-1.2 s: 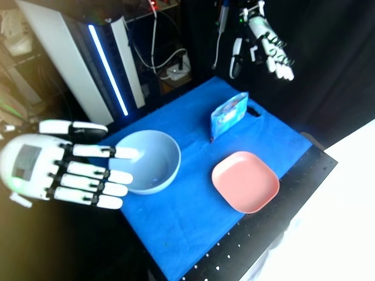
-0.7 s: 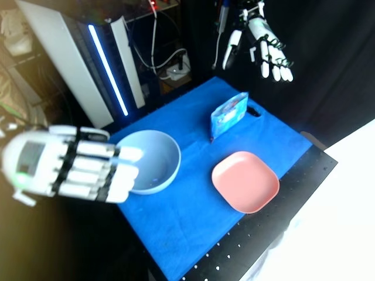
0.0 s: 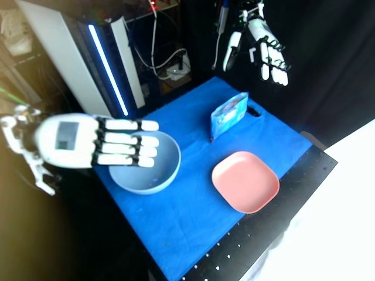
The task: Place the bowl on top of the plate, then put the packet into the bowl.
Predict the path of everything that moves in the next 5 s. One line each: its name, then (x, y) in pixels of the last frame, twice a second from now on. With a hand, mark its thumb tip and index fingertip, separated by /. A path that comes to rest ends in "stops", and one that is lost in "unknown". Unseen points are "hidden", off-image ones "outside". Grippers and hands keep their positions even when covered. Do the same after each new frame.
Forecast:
light blue bowl: (145, 162) (144, 162) (139, 165) (135, 173) (147, 171) (164, 172) (200, 166) (230, 171) (240, 173) (247, 173) (249, 173)
left robot hand: (118, 126)/(158, 126) (122, 139)/(159, 144) (123, 146)/(139, 157) (122, 141)/(137, 152) (132, 137)/(147, 147) (148, 134)/(164, 145) (185, 126)/(198, 137) (219, 131)/(228, 142) (233, 132)/(252, 144) (242, 131)/(276, 143) (232, 126)/(272, 137)
right robot hand: (226, 70)/(265, 79) (224, 70)/(263, 79) (223, 70)/(263, 79) (223, 70)/(263, 81) (223, 70)/(263, 80) (222, 70)/(262, 81) (222, 70)/(261, 81) (223, 73)/(261, 84) (223, 74)/(260, 85) (223, 73)/(258, 85) (222, 79)/(253, 92)

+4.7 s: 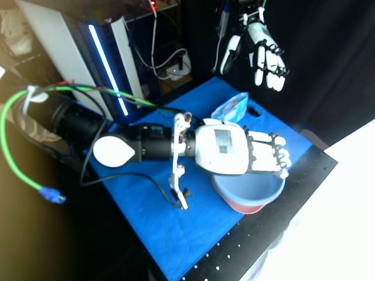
blue packet: (229, 115) (229, 115) (229, 115) (229, 115) (237, 119) (245, 123) (249, 136) (247, 163) (246, 169) stops
left robot hand: (246, 131)/(285, 142) (222, 123)/(263, 133) (198, 115)/(242, 123) (173, 108)/(221, 114) (162, 109)/(206, 118) (150, 110)/(191, 123) (144, 112)/(182, 127) (145, 115)/(183, 132) (126, 114)/(155, 138) (102, 112)/(120, 145) (88, 110)/(99, 149)
right robot hand: (223, 73)/(258, 85) (222, 83)/(250, 97) (221, 93)/(242, 109) (220, 103)/(234, 121) (231, 104)/(243, 122) (241, 105)/(251, 124) (245, 110)/(265, 131) (237, 121)/(287, 147) (229, 102)/(288, 122) (220, 75)/(283, 86) (214, 59)/(280, 65)

